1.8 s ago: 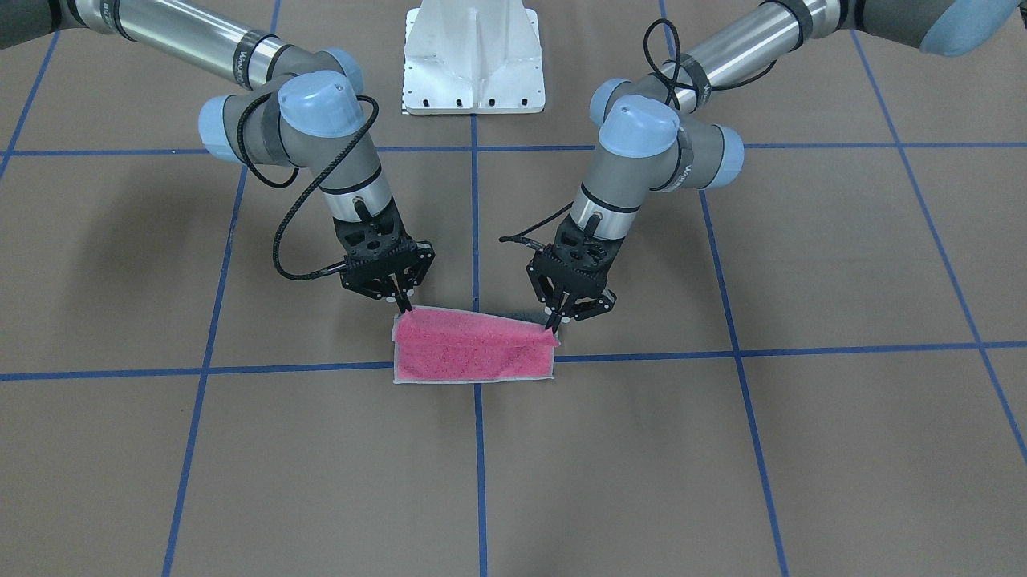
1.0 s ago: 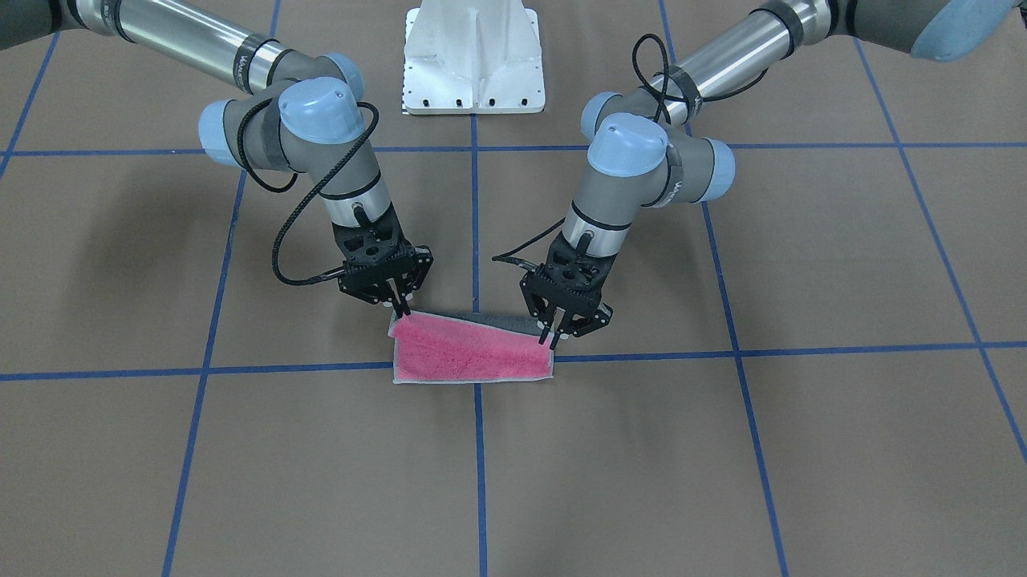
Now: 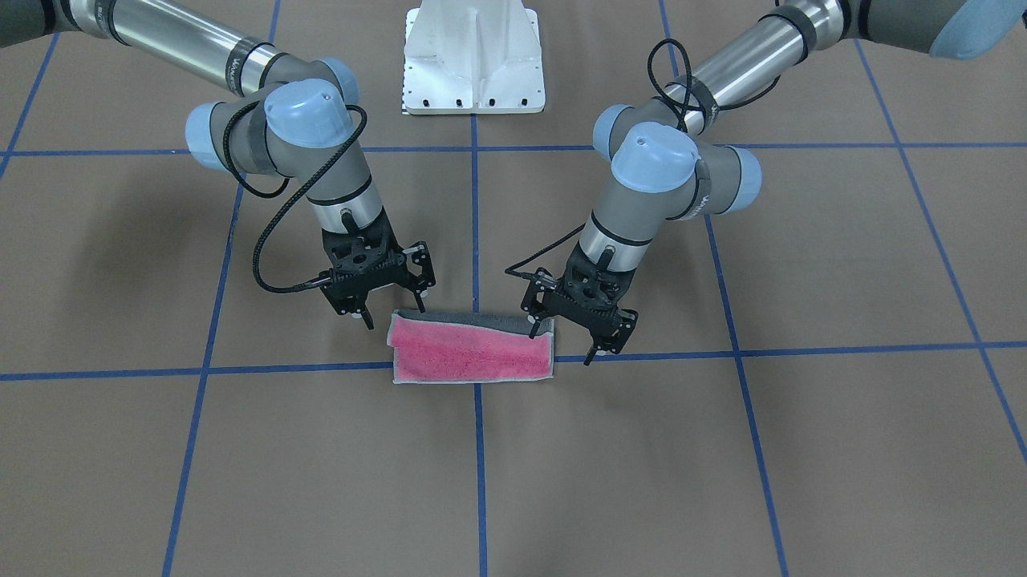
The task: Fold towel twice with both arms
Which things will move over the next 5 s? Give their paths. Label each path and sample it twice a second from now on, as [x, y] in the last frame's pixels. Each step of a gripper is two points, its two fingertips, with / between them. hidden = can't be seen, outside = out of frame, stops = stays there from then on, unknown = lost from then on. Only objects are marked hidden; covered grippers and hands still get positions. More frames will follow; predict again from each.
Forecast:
robot's left gripper: [584, 362]/[535, 338] [582, 354]/[527, 338] [572, 359]/[522, 350] [563, 353]/[516, 348] [560, 355]/[517, 352] [548, 351]/[508, 348] [542, 347]/[506, 343] [538, 339]/[503, 335] [539, 340]/[503, 337] [539, 345]/[503, 345] [542, 358]/[507, 360]
robot's right gripper: [420, 311]/[374, 326] [425, 303]/[371, 318] [425, 299]/[367, 314] [415, 296]/[356, 312] [401, 294]/[343, 312] stops

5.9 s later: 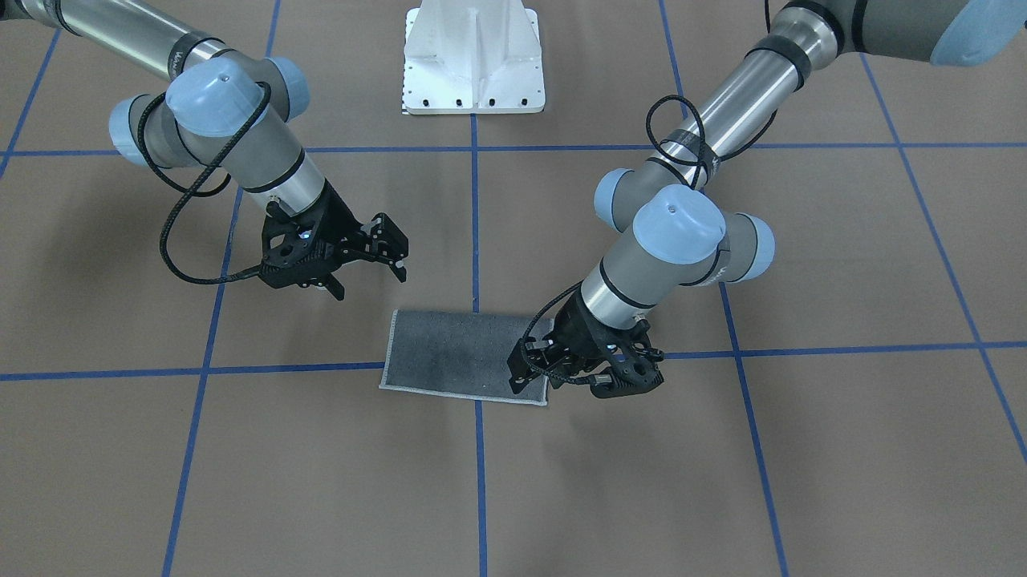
robot's left gripper: [551, 385]/[515, 389] [554, 375]/[514, 375] [569, 355]/[518, 350] [564, 344]/[516, 340] [553, 324]/[511, 321] [566, 320]/[525, 319] [562, 320]/[526, 319] [555, 322]/[529, 321] [549, 323]/[534, 322] [536, 318]/[536, 318] [514, 298]/[514, 298]
robot's right gripper: [402, 279]/[345, 296] [400, 281]/[343, 295] [372, 292]/[314, 308] [354, 301]/[295, 317] stops

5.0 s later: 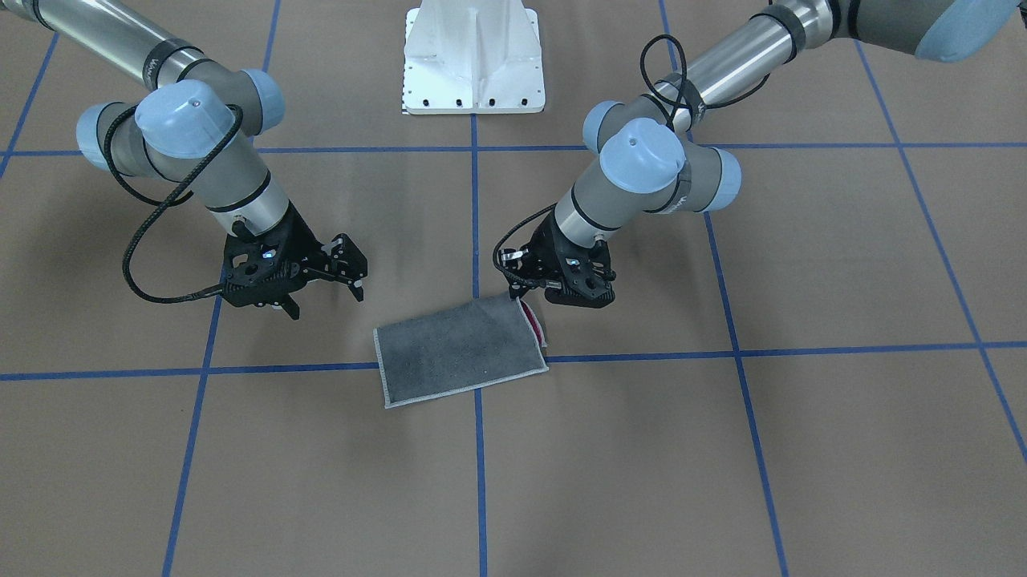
pink and grey towel: [459, 349] [452, 327] [445, 306] [438, 284] [433, 278] [428, 273] stops
robot's left gripper: [512, 295]/[511, 295] [478, 260]/[477, 260] [455, 234]/[455, 233] [425, 209]/[425, 209] [394, 205]/[394, 205] [401, 211]/[378, 206] [420, 196]/[364, 182] [456, 211]/[402, 201] [492, 232]/[439, 225] [517, 233]/[465, 225] [519, 233]/[467, 225]
robot's right gripper: [359, 299]/[300, 315] [359, 298]/[300, 315] [360, 297]/[301, 314] [363, 296]/[303, 313] [363, 296]/[303, 313] [363, 296]/[304, 313] [369, 284]/[310, 300] [384, 252]/[328, 258] [372, 210]/[319, 211] [397, 184]/[351, 183] [405, 189]/[371, 189]

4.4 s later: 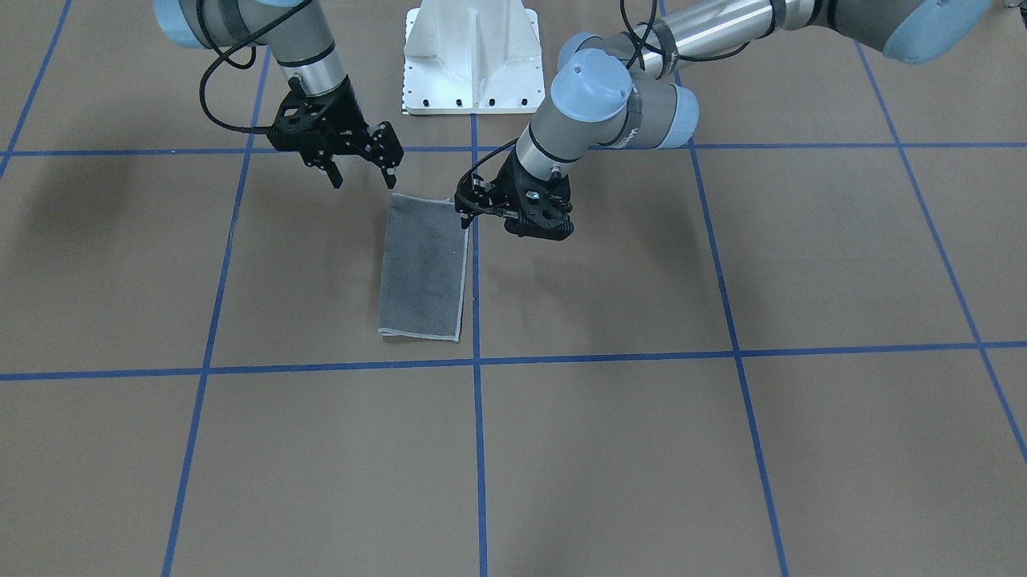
robot's right gripper: [391, 188]/[342, 188] [406, 183]/[366, 183] [406, 196]/[372, 196] [414, 192]/[386, 193] [412, 197]/[383, 196] [411, 200]/[382, 197] [409, 204]/[382, 197] [408, 205]/[385, 198] [407, 204]/[391, 199] [400, 202]/[400, 201] [398, 206]/[397, 206]

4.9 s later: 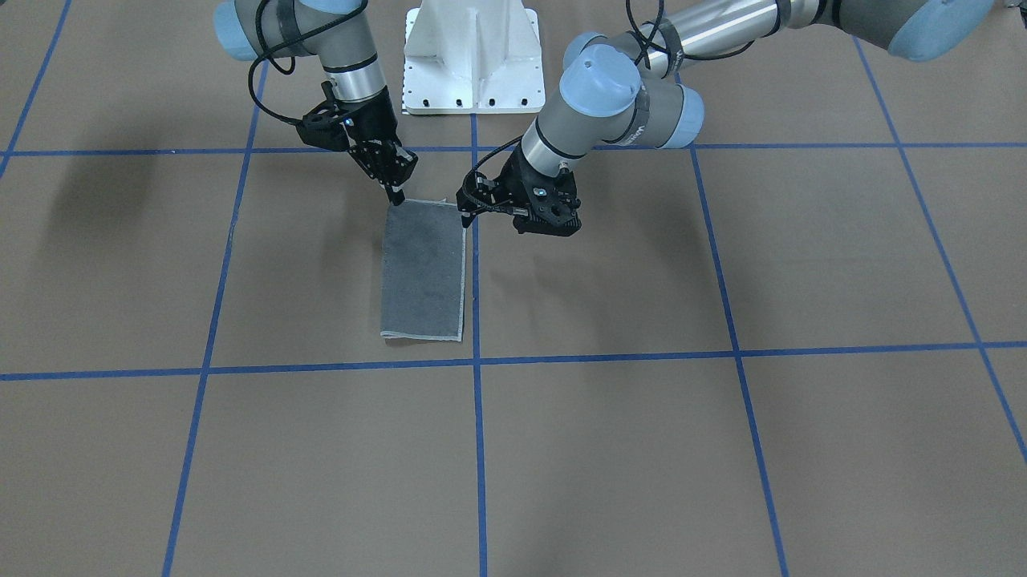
robot's left gripper: [515, 231]/[464, 224] [507, 228]/[461, 231] [504, 234]/[468, 249] [503, 236]/[477, 261] [493, 230]/[474, 259] [486, 225]/[470, 256] [482, 222]/[466, 253] [476, 220]/[466, 254] [469, 222]/[461, 258] [453, 219]/[448, 257] [450, 214]/[446, 252]
robot's right gripper: [398, 205]/[398, 205] [397, 211]/[397, 210] [398, 214]/[398, 214] [399, 219]/[399, 219] [396, 226]/[396, 226] [400, 230]/[400, 230] [408, 231]/[408, 231] [412, 230]/[412, 230] [411, 232]/[410, 231] [409, 234]/[408, 234] [405, 239]/[405, 239]

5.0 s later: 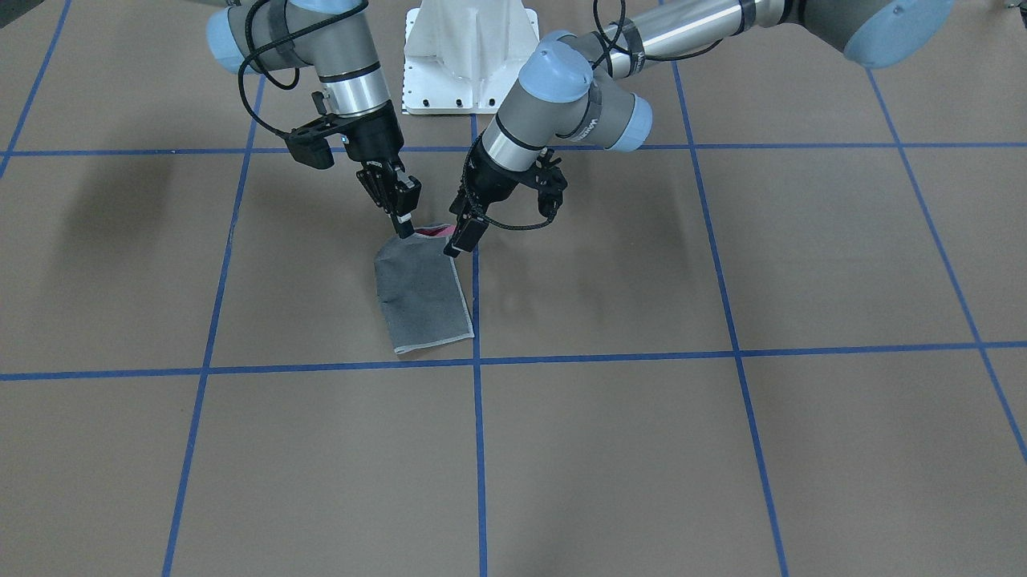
pink and grey towel: [422, 288] [422, 290] [422, 289] [422, 288] [426, 285] [428, 284] [429, 288] [430, 294] [429, 300] [429, 306] [428, 309]
robot's left gripper: [450, 214]/[446, 252] [451, 216]/[448, 251] [447, 226]/[445, 245] [443, 234]/[443, 234] [440, 232]/[440, 232] [447, 241]/[447, 241] [456, 254]/[456, 255] [468, 272]/[468, 273] [468, 281]/[468, 281] [469, 293]/[469, 294] [464, 318]/[464, 319]
robot's right gripper: [405, 239]/[404, 239] [404, 240]/[404, 240] [405, 239]/[404, 239] [405, 239]/[404, 239] [412, 227]/[412, 227] [417, 217]/[417, 217] [413, 224]/[413, 224] [404, 239]/[404, 238] [406, 251]/[406, 250] [398, 270]/[397, 269] [401, 295]/[400, 295]

